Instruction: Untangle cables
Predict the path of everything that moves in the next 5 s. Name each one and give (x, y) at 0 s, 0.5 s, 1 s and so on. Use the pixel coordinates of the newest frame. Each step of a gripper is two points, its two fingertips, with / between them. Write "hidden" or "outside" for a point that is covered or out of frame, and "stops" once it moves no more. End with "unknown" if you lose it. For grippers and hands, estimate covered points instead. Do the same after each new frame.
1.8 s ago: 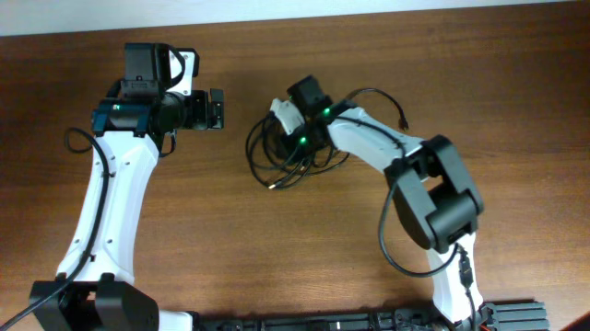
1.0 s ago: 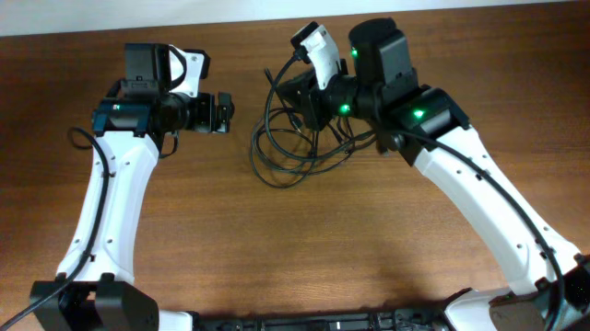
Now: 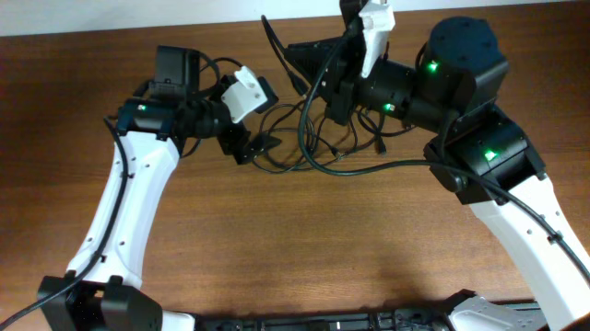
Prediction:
black cable: (309, 101) (318, 106) (361, 121) (343, 131) (324, 131) (316, 129) (311, 126) (303, 121) (318, 104) (350, 79) (384, 64)
black cable: (318, 142) (315, 143) (315, 143) (315, 143) (315, 143) (315, 143) (315, 143) (317, 141) (326, 143) (340, 148) (348, 151)
black cable with gold plug: (326, 134) (324, 134) (324, 134) (324, 134) (321, 134) (321, 134) (321, 134) (322, 134) (329, 132) (340, 129) (347, 127)
robot's left gripper: (260, 100)/(281, 142) (308, 121)/(312, 133) (293, 115)/(298, 125) (279, 102)/(286, 114) (270, 96)/(278, 108) (260, 93)/(268, 103) (262, 94)/(273, 107) (220, 129)/(242, 153) (221, 148)/(234, 173) (248, 123)/(266, 165) (267, 117)/(281, 161)
robot's right gripper: (287, 54)/(287, 54) (281, 59)/(281, 59) (347, 49)/(355, 45) (326, 124)/(348, 96) (295, 164)/(295, 123) (279, 147)/(276, 101) (275, 122)/(275, 122) (271, 107)/(271, 107) (323, 33)/(323, 33) outside outside

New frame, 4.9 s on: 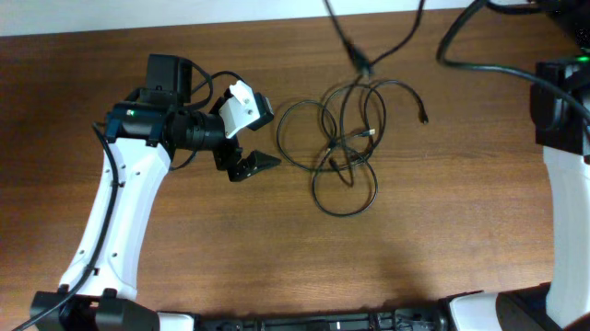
black cable: (369, 57) (445, 93) (521, 128) (566, 155) (565, 169) (564, 183) (564, 180) (562, 174) stops
robot's left gripper: (265, 117)/(280, 161) (272, 118)/(285, 163) (272, 112)/(289, 154) (278, 98)/(313, 124) (288, 101)/(325, 127) stops
robot's right gripper: outside outside outside outside outside outside outside outside (541, 145)/(576, 151) (482, 129)/(512, 133) (469, 144)/(496, 148)

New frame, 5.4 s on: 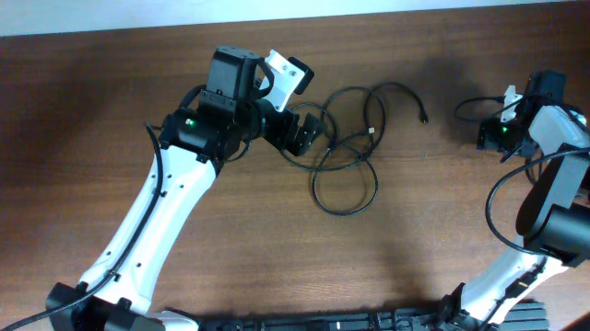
black cable: (560, 173) (572, 175) hidden hidden hidden hidden hidden hidden (588, 208) stops
black cable: (348, 151) (348, 151) (348, 151) (348, 151) (348, 151) (348, 151) (348, 151) (348, 151) (347, 151) (342, 153) (347, 131)
robot's left gripper: (288, 101)/(325, 127) (288, 101)/(325, 127) (288, 101)/(325, 127) (288, 101)/(325, 127) (288, 101)/(325, 127) (288, 101)/(325, 127) (242, 97)/(289, 114) (236, 99)/(283, 113) stops
robot's right gripper: (480, 143)/(509, 148) (516, 155)/(547, 169) (565, 178)/outside (519, 140)/(553, 163) (439, 124)/(474, 137) (369, 141)/(402, 143) (352, 164)/(386, 162) (349, 167)/(382, 166) (354, 169)/(372, 170) (346, 174)/(346, 174) (357, 127)/(357, 127)

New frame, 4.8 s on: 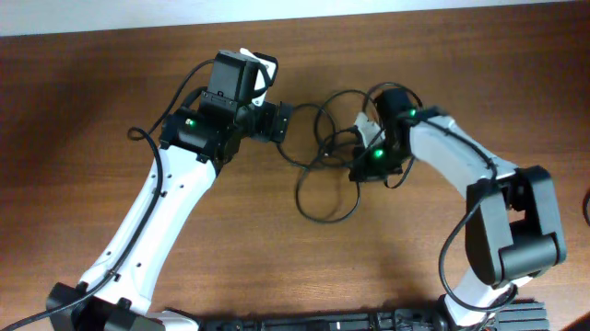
black cable: (336, 156) (365, 94) (390, 101) (415, 109) (419, 96) (521, 44) (577, 92) (578, 105) (553, 127) (523, 153) (512, 164)
black cable with gold plug: (347, 126) (348, 125) (351, 112) (354, 98) stops
robot's right gripper: (352, 175)/(353, 175) (382, 26)/(382, 26) outside (458, 44)/(459, 44) (472, 19)/(472, 19) outside outside outside outside (586, 87)/outside (524, 139)/(560, 160)

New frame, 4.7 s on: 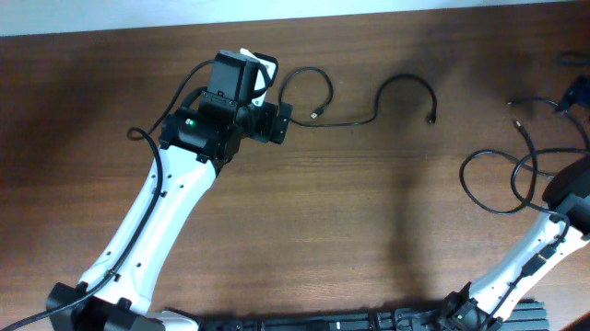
black cable: (512, 164) (512, 164) (512, 164) (512, 164) (513, 154) (533, 142) (555, 144) stops
robot's right gripper: (554, 114)/(588, 135) (512, 144)/(547, 164) (493, 144)/(529, 158) (490, 158)/(523, 154) (506, 153)/(506, 153) (565, 142)/(565, 142) (573, 149)/outside (584, 75)/outside (453, 26)/(488, 42) (367, 48)/(412, 63) (352, 96)/(389, 118)

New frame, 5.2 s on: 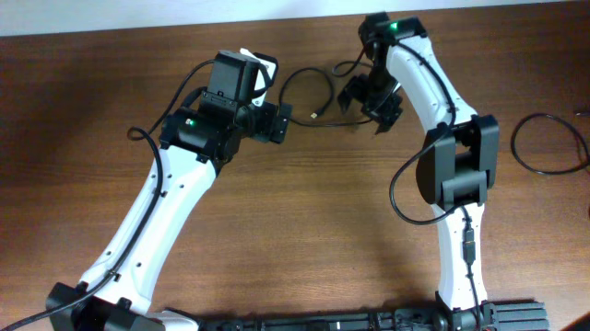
black cable with gold plug: (355, 98) (355, 99) (347, 102) (346, 101) (346, 101) (353, 105) (449, 92) (513, 83) stops
robot's right gripper: (345, 113)/(374, 132) (342, 126)/(353, 133) (339, 123)/(349, 129) (333, 121)/(353, 135) (342, 119)/(350, 126) (357, 112)/(357, 112) (482, 89)/(482, 90) (557, 72)/(560, 86) (573, 30)/outside (502, 4)/(550, 24) (394, 14)/(443, 17)

